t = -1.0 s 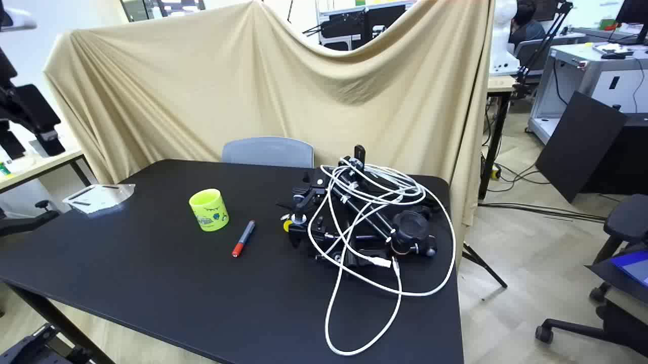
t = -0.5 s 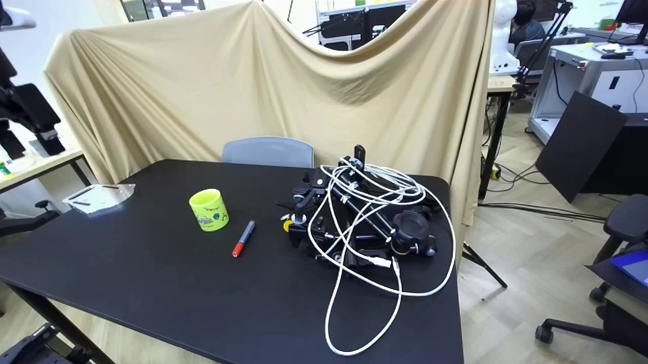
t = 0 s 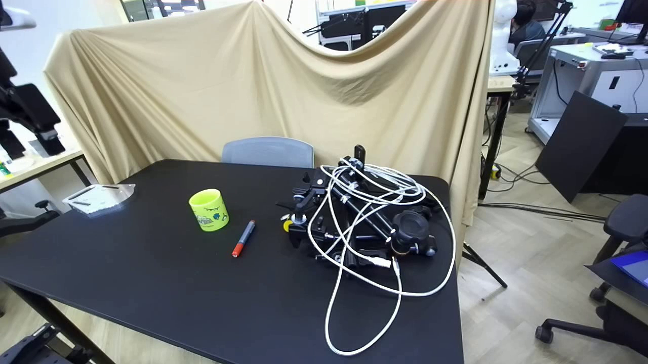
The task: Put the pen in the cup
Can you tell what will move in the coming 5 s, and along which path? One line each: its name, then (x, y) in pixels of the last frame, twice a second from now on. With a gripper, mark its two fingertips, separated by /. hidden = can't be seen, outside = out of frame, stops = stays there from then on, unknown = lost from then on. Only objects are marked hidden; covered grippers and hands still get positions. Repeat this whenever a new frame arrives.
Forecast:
gripper: (57, 152)/(21, 151) (133, 149)/(99, 147) (222, 151)/(189, 153) (227, 156)/(194, 159) (240, 181)/(210, 186) (243, 199)/(214, 201) (246, 211)/(218, 210) (249, 222)/(221, 220) (253, 234)/(224, 232) (257, 243)/(231, 241) (252, 243)/(240, 243)

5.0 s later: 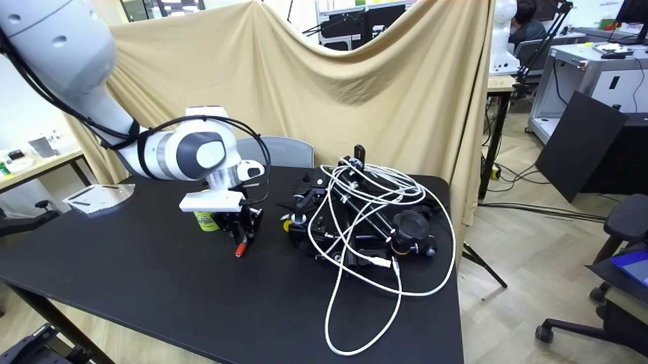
gray marker pen with red cap: (245, 239) (246, 238) (248, 227) (231, 196) (208, 176) (193, 173) (190, 177) (191, 181) (192, 187) (193, 192) (200, 200)
gripper: (252, 243)/(240, 243) (250, 243)/(243, 243) (251, 231)/(245, 231) (235, 199)/(229, 200) (205, 174)/(198, 175) (193, 172)/(186, 173) (192, 176)/(185, 176) (194, 186)/(186, 186) (195, 192)/(188, 192) (194, 192)/(187, 192) (198, 195)/(191, 195)

